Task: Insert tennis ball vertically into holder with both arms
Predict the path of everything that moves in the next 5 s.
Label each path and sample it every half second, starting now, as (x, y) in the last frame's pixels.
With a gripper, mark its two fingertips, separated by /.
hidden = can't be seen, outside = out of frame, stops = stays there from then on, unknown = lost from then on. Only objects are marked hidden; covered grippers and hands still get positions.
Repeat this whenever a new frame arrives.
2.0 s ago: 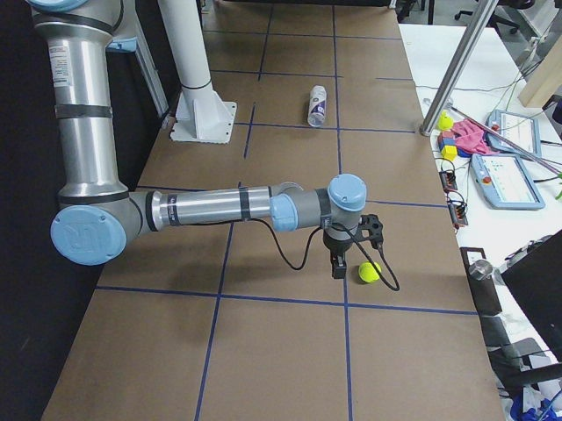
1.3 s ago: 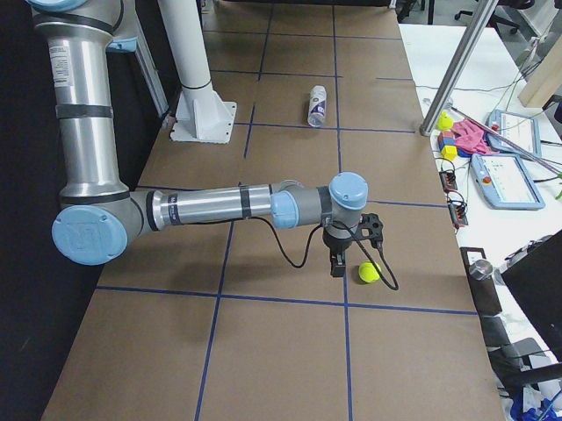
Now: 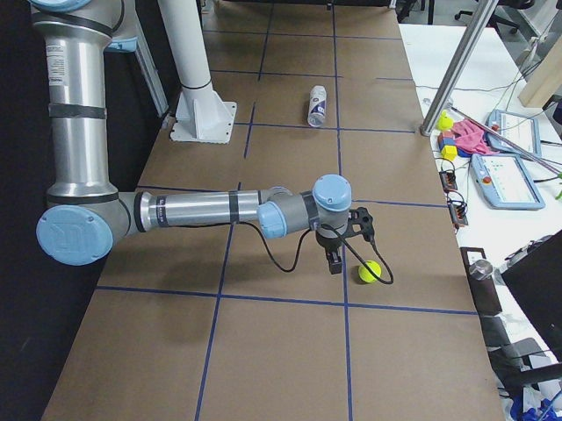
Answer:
robot's left gripper: (334, 7)/(328, 14) (341, 14)/(332, 20) (341, 32)/(329, 36) (341, 55)/(327, 59) (344, 64)/(328, 69) (340, 70)/(322, 77) (330, 84)/(311, 90) (332, 95)/(312, 98) (327, 101)/(308, 103) (322, 106)/(303, 109) (324, 113)/(305, 116)
robot's right gripper: (325, 241)/(332, 268) (327, 233)/(335, 260) (332, 225)/(340, 252) (332, 225)/(341, 252) (331, 226)/(340, 253) (329, 225)/(338, 251) stops

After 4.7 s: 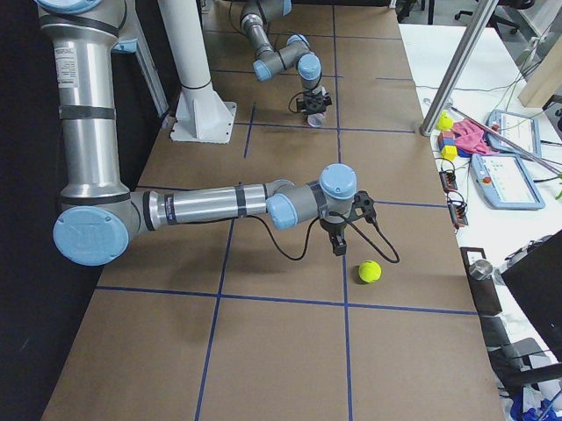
tennis ball can: (317, 106) (317, 106) (317, 106) (319, 104) (326, 96) (333, 88) (327, 91) (320, 95) (314, 99) (311, 103) (309, 106)
robot's left gripper: (323, 109)/(304, 112) (324, 113)/(305, 117) (323, 115)/(305, 118) (323, 115)/(310, 117) (330, 108)/(317, 111) (339, 92)/(325, 97) (337, 83)/(322, 88) (325, 82)/(310, 85) (320, 88)/(305, 90) (318, 94)/(302, 96) (316, 94)/(301, 96)
robot's right gripper: (327, 224)/(336, 250) (327, 223)/(337, 248) (327, 221)/(336, 246) (327, 220)/(336, 246) (327, 220)/(336, 246) (328, 219)/(337, 245) (330, 211)/(341, 236) (333, 201)/(344, 226) (341, 186)/(349, 212) (344, 182)/(351, 207) (342, 183)/(348, 206)

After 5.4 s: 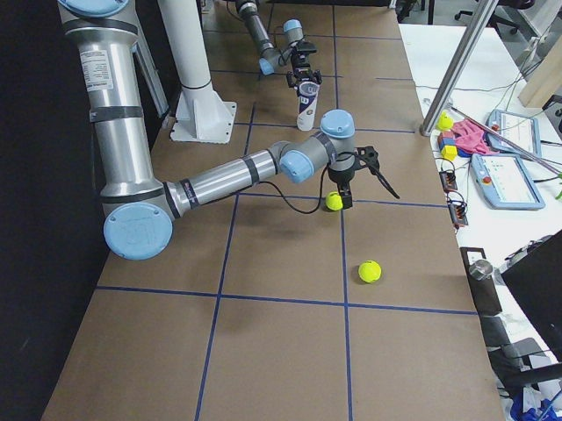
yellow tennis ball: (335, 201) (335, 201) (335, 201) (335, 201) (335, 201) (335, 201) (335, 201) (336, 189) (340, 150) (331, 103) (322, 89)
robot's right gripper: (340, 184)/(346, 206) (345, 176)/(350, 197) (343, 175)/(347, 195) (340, 179)/(344, 199) (334, 184)/(339, 202) (332, 189)/(337, 207) (331, 192)/(336, 208) (334, 191)/(338, 204) (337, 146)/(340, 159) (328, 97)/(327, 110) (316, 70)/(313, 82)

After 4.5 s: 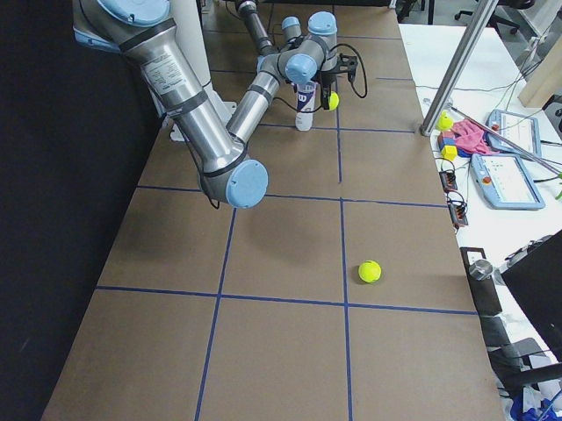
yellow tennis ball: (330, 101) (321, 89) (312, 77) (307, 89) (305, 114) (304, 123) stops
robot's right gripper: (328, 95)/(326, 108) (316, 69)/(313, 82) (309, 67)/(306, 79) (308, 66)/(304, 83) (313, 68)/(309, 86) (334, 106)/(333, 124) (356, 181)/(363, 201) (382, 232)/(391, 254) (375, 247)/(383, 270) (368, 250)/(377, 272) (365, 256)/(373, 278)

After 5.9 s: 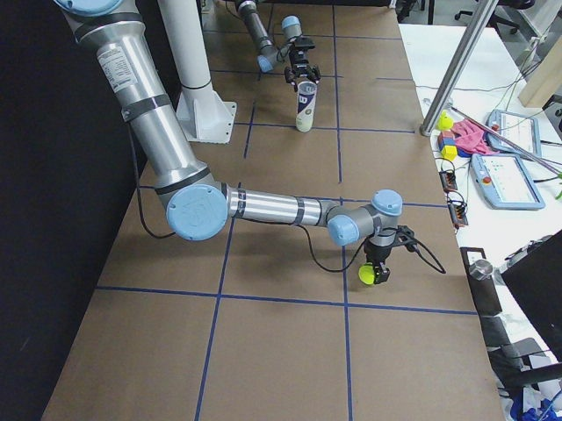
yellow tennis ball: (370, 274) (362, 210) (355, 147) (343, 115) (329, 100) (316, 86) (308, 95) (305, 111) stops
robot's left gripper: (314, 91)/(297, 92) (314, 91)/(297, 92) (314, 91)/(297, 92) (315, 91)/(297, 92) (315, 90)/(297, 92) (314, 90)/(297, 92) (314, 90)/(297, 92) (318, 87)/(299, 89) (320, 74)/(302, 77) (318, 61)/(301, 64) (344, 36)/(331, 43)
robot's right gripper: (368, 263)/(377, 283) (378, 236)/(384, 251) (367, 151)/(366, 165) (338, 83)/(333, 96) (321, 68)/(315, 80) (316, 74)/(311, 86) (316, 72)/(308, 89) (322, 81)/(313, 98) (337, 104)/(331, 123) (344, 123)/(340, 143) (350, 157)/(354, 178)

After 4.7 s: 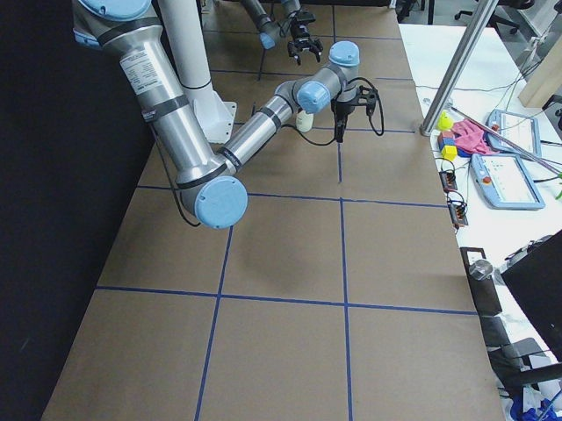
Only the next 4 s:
robot's left gripper: (327, 53)/(311, 57) (351, 26)/(340, 35) (350, 4)/(345, 13) outside outside outside outside outside outside
robot's right gripper: (346, 136)/(345, 156) (355, 171)/(360, 192) (357, 201)/(363, 223) (349, 225)/(358, 250) (347, 244)/(353, 272) (336, 259)/(342, 288) (322, 271)/(326, 300) (309, 264)/(312, 294) (307, 259)/(310, 288)

